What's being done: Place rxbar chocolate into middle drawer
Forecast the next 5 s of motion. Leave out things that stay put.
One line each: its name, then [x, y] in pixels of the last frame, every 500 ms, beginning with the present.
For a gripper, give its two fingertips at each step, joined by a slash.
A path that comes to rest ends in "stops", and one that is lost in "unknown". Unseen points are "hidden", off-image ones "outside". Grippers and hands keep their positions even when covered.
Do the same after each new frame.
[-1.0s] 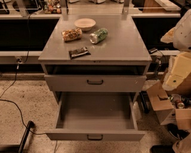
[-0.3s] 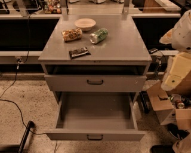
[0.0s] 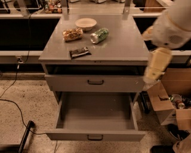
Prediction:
dark chocolate rxbar: [80, 53] [80, 53] [80, 53] [80, 53] [80, 53] [80, 53] [80, 53] [80, 53] [79, 53] [79, 55] [76, 53]
robot gripper with yellow fingers: [147, 81]/[143, 37] [121, 71]/[111, 31] [104, 69]/[89, 33] [103, 69]/[88, 33] [101, 62]/[85, 33] [97, 56]/[83, 32] [92, 57]/[79, 35] [88, 59]/[78, 40] [85, 60]/[80, 49] [84, 59]/[81, 53] [80, 57]/[78, 53]

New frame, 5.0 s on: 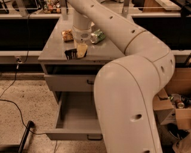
dark chocolate rxbar: [76, 53] [77, 47] [80, 47] [84, 50] [88, 53] [93, 77] [96, 89] [99, 96] [105, 108] [108, 112] [109, 113]
robot gripper with yellow fingers: [80, 57]/[78, 53] [82, 52]/[80, 47] [85, 52]/[83, 47] [89, 55]/[87, 50] [93, 59]/[91, 53] [96, 82]/[95, 76] [99, 94]/[98, 88] [101, 100]/[101, 96] [107, 112]/[107, 107] [109, 117]/[110, 111] [109, 118]/[111, 112]

